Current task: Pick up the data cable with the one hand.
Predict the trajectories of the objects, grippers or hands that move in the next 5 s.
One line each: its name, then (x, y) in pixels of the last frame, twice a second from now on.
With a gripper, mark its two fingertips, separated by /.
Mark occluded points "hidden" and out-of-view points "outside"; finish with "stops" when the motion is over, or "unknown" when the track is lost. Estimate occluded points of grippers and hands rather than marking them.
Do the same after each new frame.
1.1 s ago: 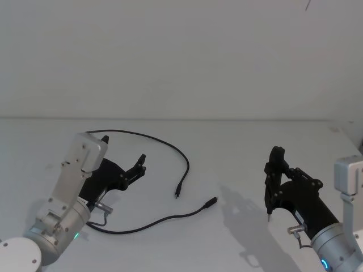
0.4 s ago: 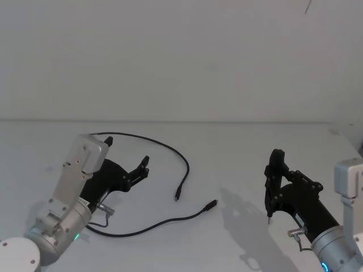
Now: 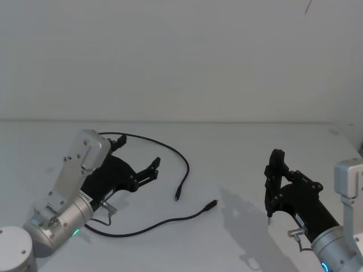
left gripper: (125, 136)/(159, 158) (140, 147)/(168, 174) (155, 159)/(175, 190) (156, 188)/(168, 223) (152, 207)/(159, 244) (150, 203)/(161, 238) (155, 199)/(170, 231) (161, 200)/(177, 230) (166, 204)/(178, 229) (169, 213)/(175, 226) (172, 211)/(173, 217)

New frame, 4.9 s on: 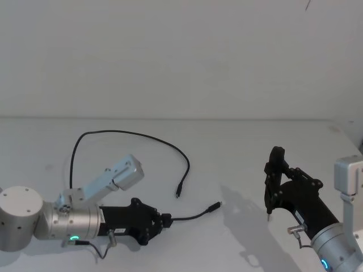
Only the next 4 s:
black data cable: (135, 182) (138, 178) (143, 180) stops
black voltage tester pen: (273, 181) (273, 181) (273, 184) (273, 166) (267, 138) (261, 119) (258, 118) (259, 127) (259, 131)
left gripper: (171, 217)/(172, 222) (175, 196)/(176, 201) (173, 193)/(174, 199) (171, 192)/(172, 198) stops
right gripper: (268, 165)/(281, 162) (268, 165)/(281, 162) (268, 168)/(281, 164) (271, 149)/(284, 147) (267, 121)/(280, 120) (262, 101)/(275, 101) (259, 100)/(272, 100) (260, 109)/(273, 109) (259, 114)/(272, 113)

